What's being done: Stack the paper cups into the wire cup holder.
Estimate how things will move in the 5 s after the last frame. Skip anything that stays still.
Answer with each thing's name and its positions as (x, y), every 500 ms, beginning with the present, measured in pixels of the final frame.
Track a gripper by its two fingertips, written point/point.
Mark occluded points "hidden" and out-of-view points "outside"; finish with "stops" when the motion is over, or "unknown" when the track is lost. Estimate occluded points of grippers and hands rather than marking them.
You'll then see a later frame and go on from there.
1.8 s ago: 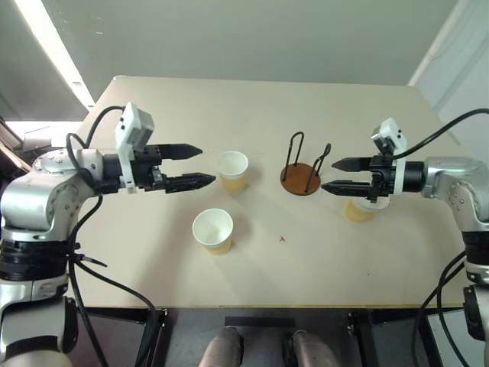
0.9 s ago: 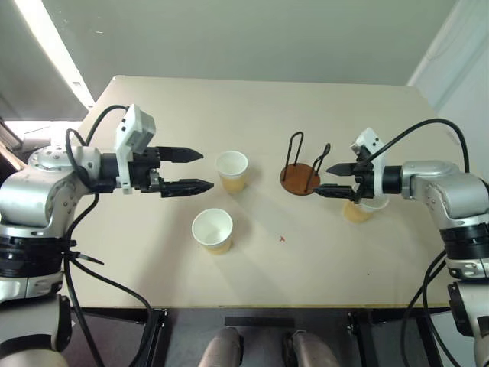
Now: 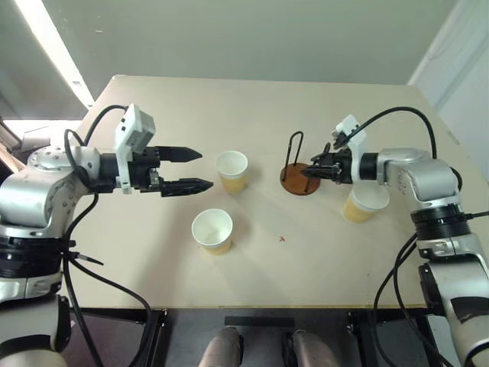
wire cup holder with wooden base: (303, 167) (301, 187) (298, 208) (294, 223) stops
yellow and white paper cup: (231, 171) (231, 171) (231, 171) (231, 171) (231, 171) (231, 171) (231, 171) (231, 171) (231, 171) (238, 163) (248, 150)
left gripper: (202, 156)/(213, 183) (219, 175)/(223, 206) (231, 193)/(228, 227) (234, 202)/(228, 238) (232, 196)/(229, 232) (220, 174)/(222, 209) (209, 151)/(216, 187) (214, 152)/(215, 189) (217, 159)/(217, 194) (226, 155)/(226, 183) (240, 144)/(240, 161)
right gripper: (310, 160)/(300, 172) (308, 179)/(304, 186) (305, 202)/(305, 206) (306, 219)/(306, 234) (313, 214)/(316, 250) (317, 193)/(319, 230) (321, 171)/(323, 209) (315, 167)/(319, 205) (313, 169)/(318, 208) (319, 163)/(323, 201) (330, 152)/(331, 189)

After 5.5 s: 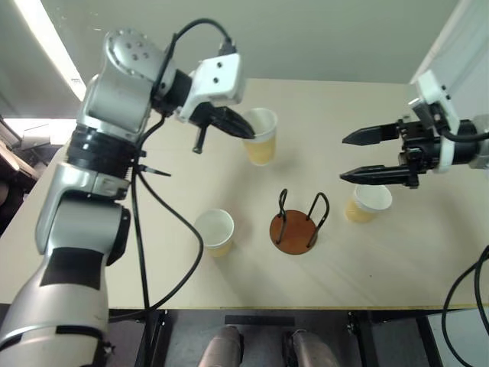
yellow and white paper cup: (259, 136) (313, 154) (306, 180) (300, 204) (298, 215) stops
yellow and white paper cup: (365, 201) (365, 201) (365, 201) (365, 201) (365, 201) (365, 201) (365, 201) (346, 181) (325, 160) (310, 175) (310, 185)
left gripper: (254, 133)/(254, 138) (305, 149)/(304, 154) (298, 174)/(296, 180) (301, 178)/(289, 198) (293, 173)/(277, 204) (270, 163)/(257, 201) (247, 154)/(237, 199) (240, 153)/(231, 196) (233, 151)/(225, 193) stops
right gripper: (342, 141)/(339, 177) (366, 150)/(360, 184) (373, 150)/(365, 184) (374, 151)/(364, 185) (371, 162)/(363, 191) (367, 181)/(363, 200) (362, 200)/(362, 209) (351, 185)/(348, 193) (336, 165)/(333, 175) (320, 180)/(318, 190) (319, 190)/(317, 199)

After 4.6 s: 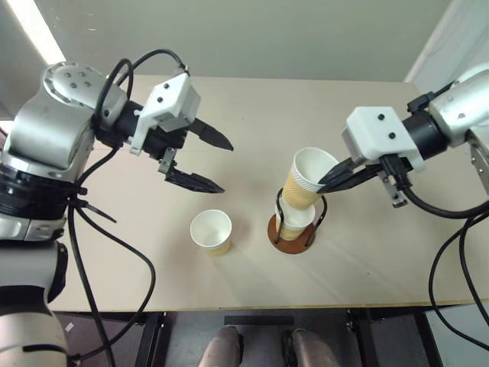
yellow and white paper cup: (309, 178) (310, 187) (299, 207) (296, 212) stops
yellow and white paper cup: (213, 231) (213, 231) (213, 231) (213, 231) (213, 231) (213, 231) (213, 231) (216, 225) (228, 206) (253, 186) (277, 167)
left gripper: (234, 149)/(225, 191) (235, 149)/(227, 191) (236, 152)/(227, 194) (228, 159)/(220, 198) (224, 175)/(215, 212) (226, 185)/(216, 220) (226, 193)/(219, 220) (228, 202)/(226, 214) (241, 190)/(242, 196) (266, 168)/(266, 174) (290, 147)/(291, 153)
right gripper: (319, 183)/(316, 193) (319, 192)/(317, 201) (309, 189)/(321, 216) (328, 150)/(333, 190) (334, 141)/(338, 183) (335, 143)/(340, 185) (334, 144)/(340, 187) (334, 146)/(340, 187) (336, 147)/(341, 188) (343, 151)/(344, 192) (349, 154)/(348, 196)

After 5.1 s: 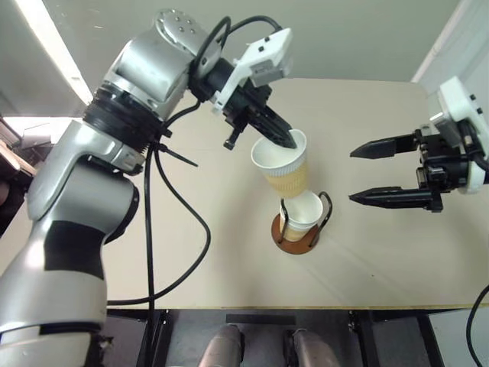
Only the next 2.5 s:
yellow and white paper cup: (282, 163) (293, 174) (301, 178) (304, 183) (306, 194) (308, 204)
left gripper: (295, 142)/(296, 148) (306, 154)/(306, 161) (315, 158)/(316, 164) (317, 163)/(317, 169) (323, 164)/(315, 183) (328, 165)/(314, 196)
right gripper: (350, 155)/(348, 197) (351, 163)/(348, 203) (352, 161)/(348, 202) (349, 154)/(342, 196) (367, 148)/(360, 191) (385, 143)/(377, 187)

